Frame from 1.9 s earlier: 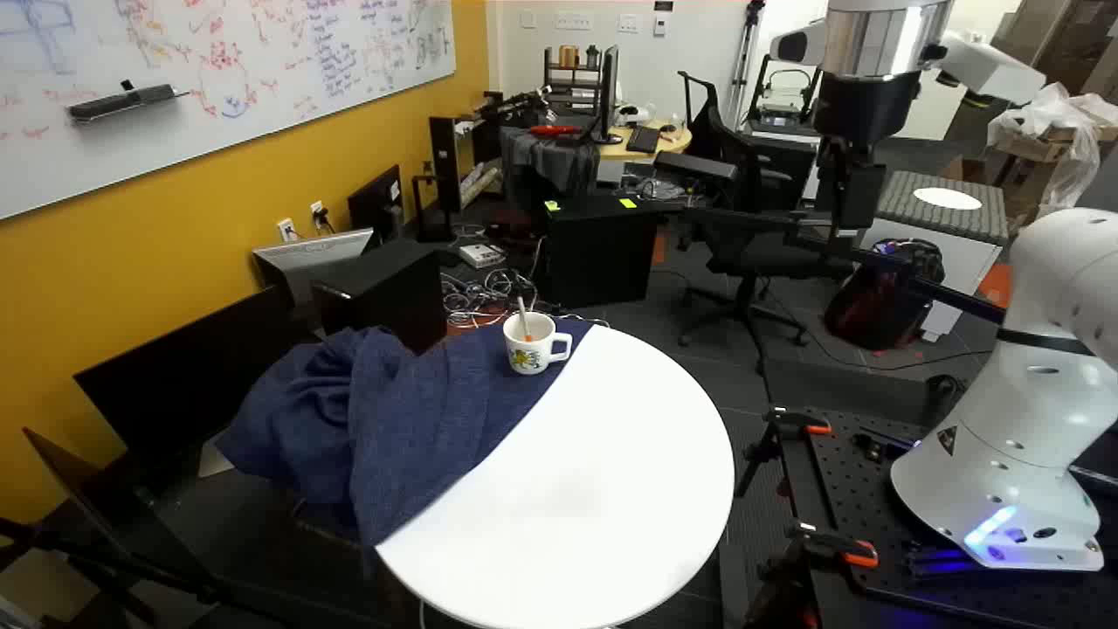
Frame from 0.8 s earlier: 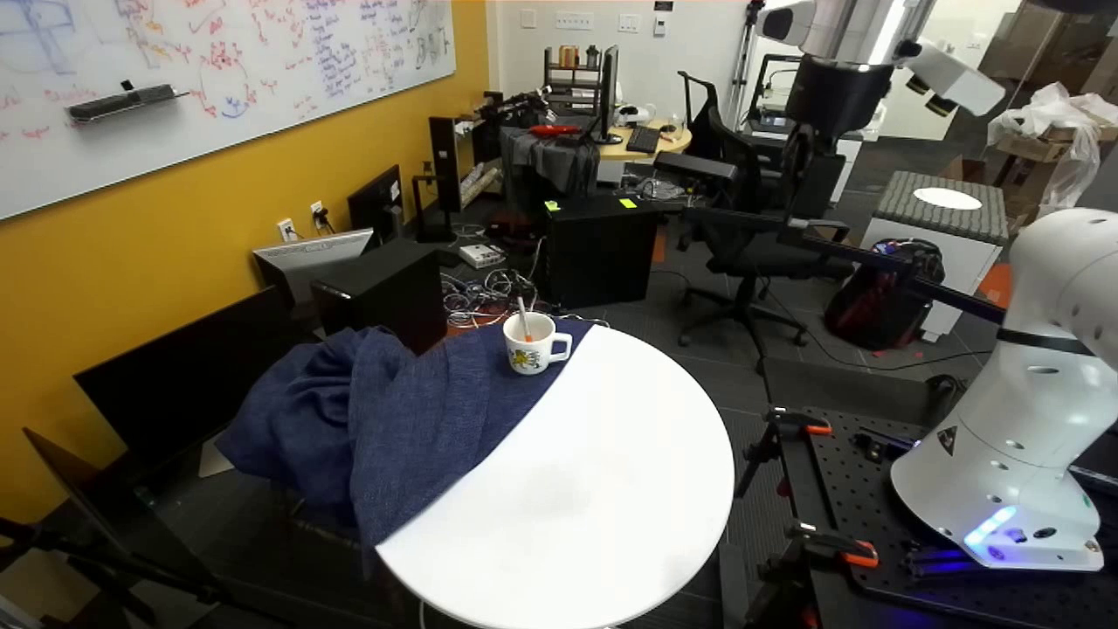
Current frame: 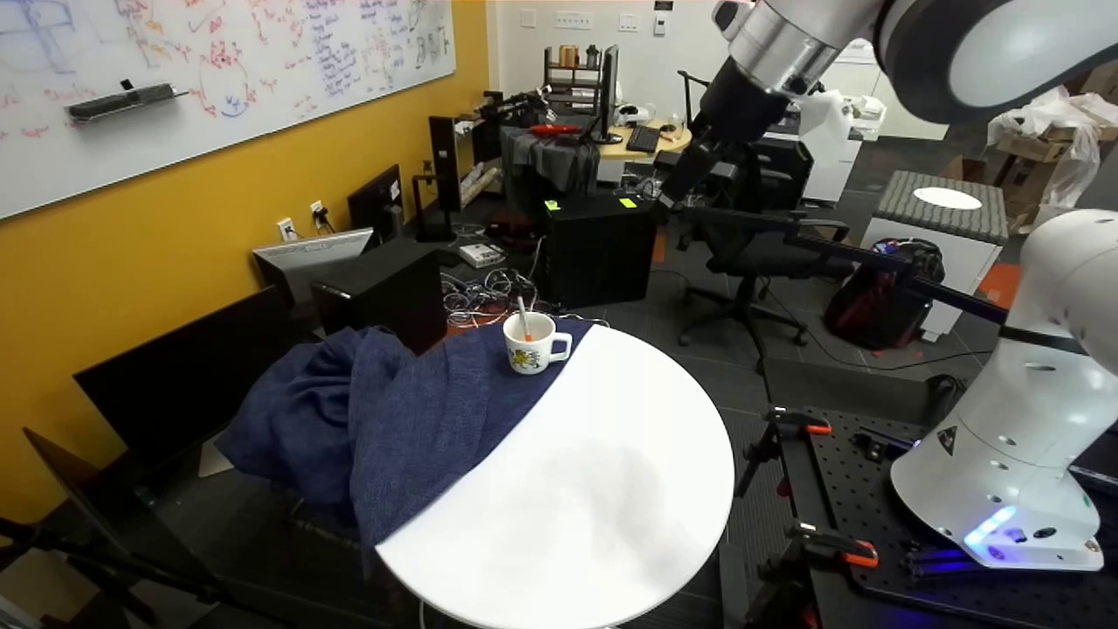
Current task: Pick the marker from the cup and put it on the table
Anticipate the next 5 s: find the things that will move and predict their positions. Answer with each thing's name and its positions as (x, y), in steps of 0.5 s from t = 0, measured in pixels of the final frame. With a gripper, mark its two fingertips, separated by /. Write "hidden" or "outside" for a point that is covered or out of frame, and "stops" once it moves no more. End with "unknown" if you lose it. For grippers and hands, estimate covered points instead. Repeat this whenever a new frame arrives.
gripper: (678, 188)/(655, 215) (652, 195)/(613, 216) (633, 202)/(591, 223) (601, 213)/(561, 230) (585, 235)/(545, 252) (581, 254)/(542, 270) (585, 256)/(546, 270) (583, 263)/(542, 276) (565, 268)/(523, 282) (550, 283)/(510, 297) (539, 288)/(499, 301)

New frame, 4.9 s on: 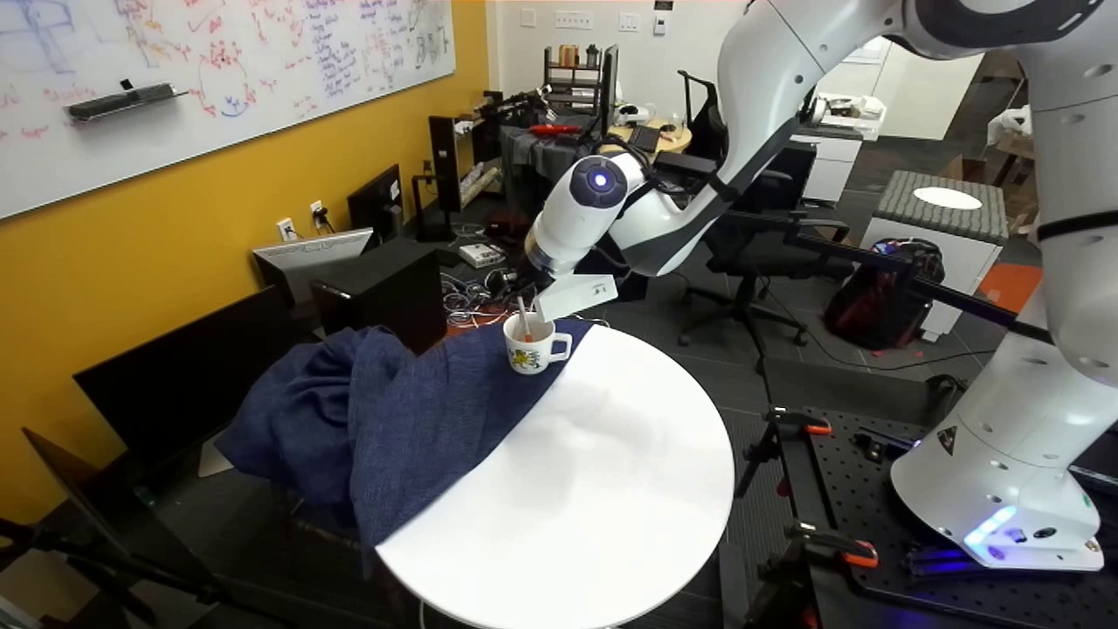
gray marker with orange cap: (526, 330) (526, 330) (526, 330) (526, 330) (525, 330) (521, 330) (521, 325) (530, 313) (546, 298) (550, 289) (541, 286)
gripper: (542, 286)/(501, 299) (533, 292)/(495, 304) (530, 297)/(495, 308) (524, 302)/(502, 309) (518, 305)/(507, 308) (512, 305)/(506, 306) (506, 296)/(501, 297) (520, 281)/(514, 283) (537, 262)/(531, 263) (550, 244)/(544, 245) (542, 228)/(535, 230)

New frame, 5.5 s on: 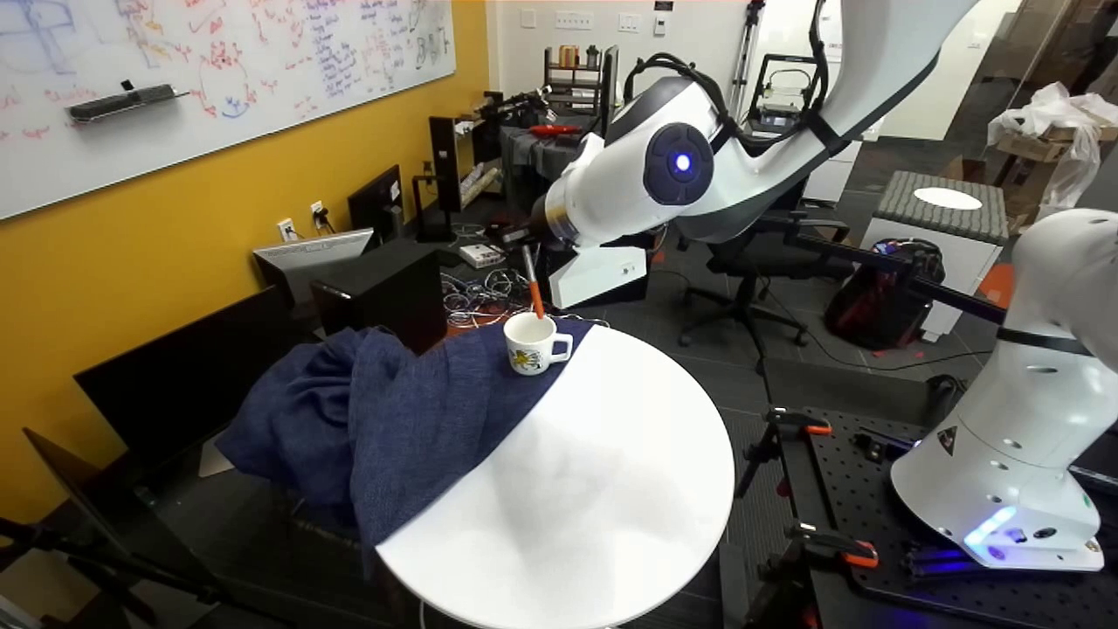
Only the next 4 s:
gray marker with orange cap: (533, 283) (521, 325) (517, 370) (522, 402) (532, 420) (542, 420) (549, 422) (549, 507) (548, 514)
gripper: (519, 241)/(513, 243) (493, 283)/(488, 287) (479, 335)/(475, 340) (470, 379)/(468, 386) (474, 408)/(474, 416) (486, 416)/(486, 423) (493, 429)/(494, 437) (491, 413)/(499, 449) (480, 387)/(492, 445)

